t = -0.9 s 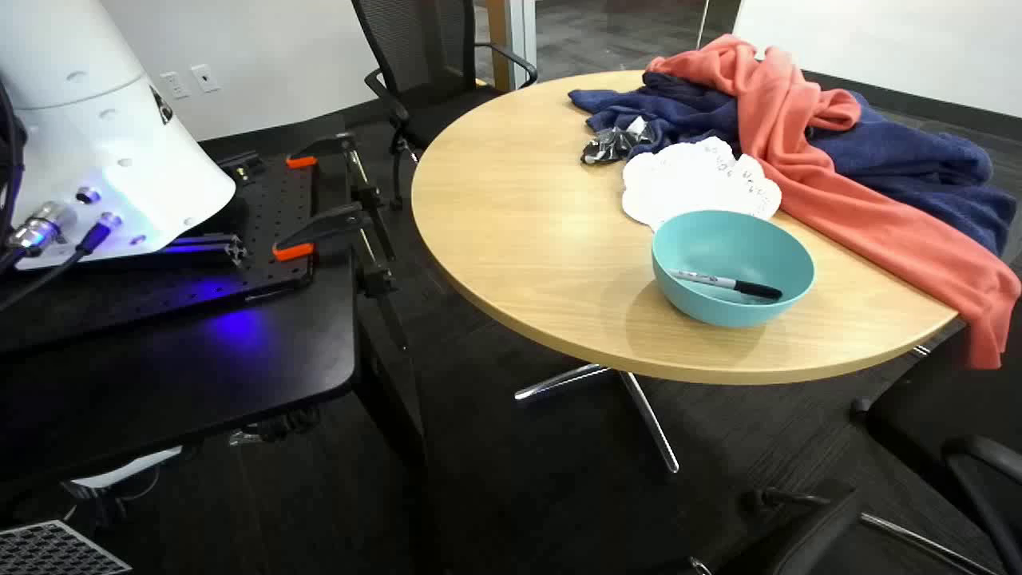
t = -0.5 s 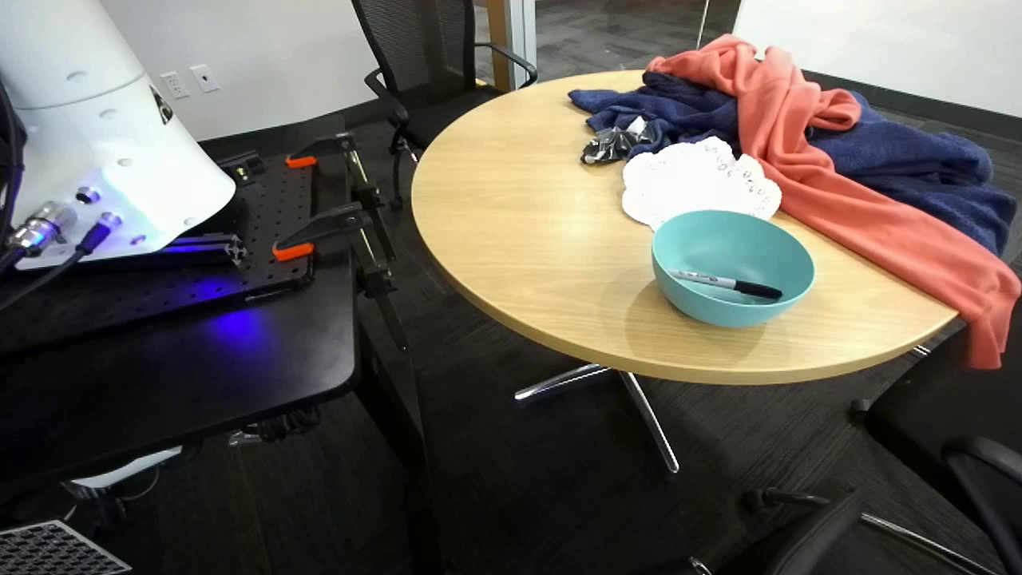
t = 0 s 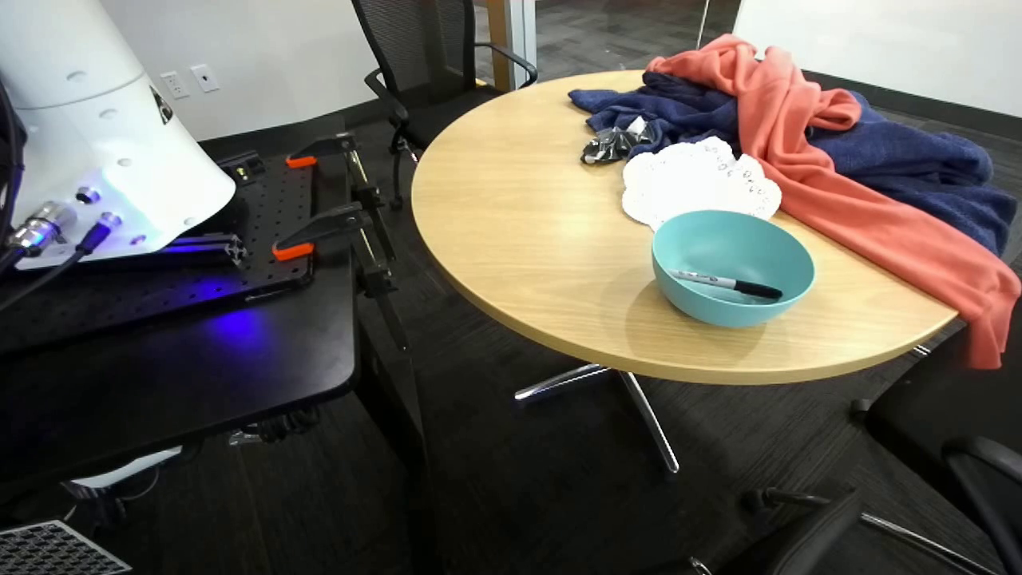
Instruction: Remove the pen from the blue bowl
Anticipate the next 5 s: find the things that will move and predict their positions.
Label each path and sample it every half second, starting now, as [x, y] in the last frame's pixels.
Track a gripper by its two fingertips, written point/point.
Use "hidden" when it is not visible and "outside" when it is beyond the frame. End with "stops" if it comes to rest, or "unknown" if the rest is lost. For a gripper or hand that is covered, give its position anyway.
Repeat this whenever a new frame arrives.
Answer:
gripper: outside outside outside [696, 73]/[684, 37] [696, 163]/[692, 120] [698, 184]/[695, 139] [715, 196]/[714, 150] [721, 250]/[721, 205] [712, 282]/[713, 238] [710, 294]/[713, 255] [714, 292]/[715, 278]

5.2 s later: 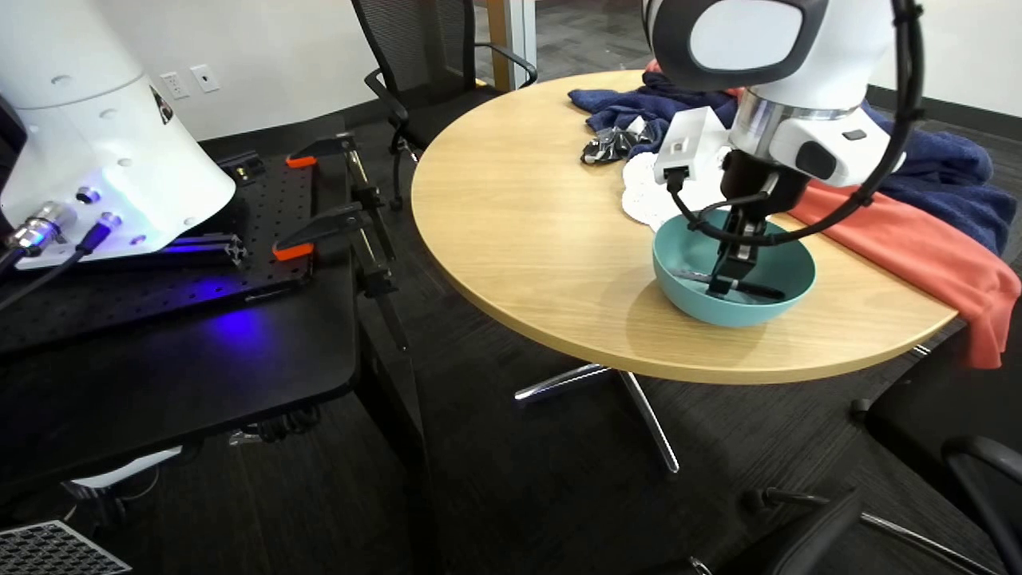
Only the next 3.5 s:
grey marker pen with black cap: [728, 284] [748, 254] [715, 191] [657, 156] [601, 151] [578, 167] [567, 187] [564, 198]
gripper: [718, 290]/[719, 284] [741, 266]/[742, 259] [724, 200]/[724, 194] [647, 156]/[647, 151] [598, 155]/[597, 150] [576, 176]/[574, 171] [567, 194]/[565, 185] [573, 200]/[566, 174]

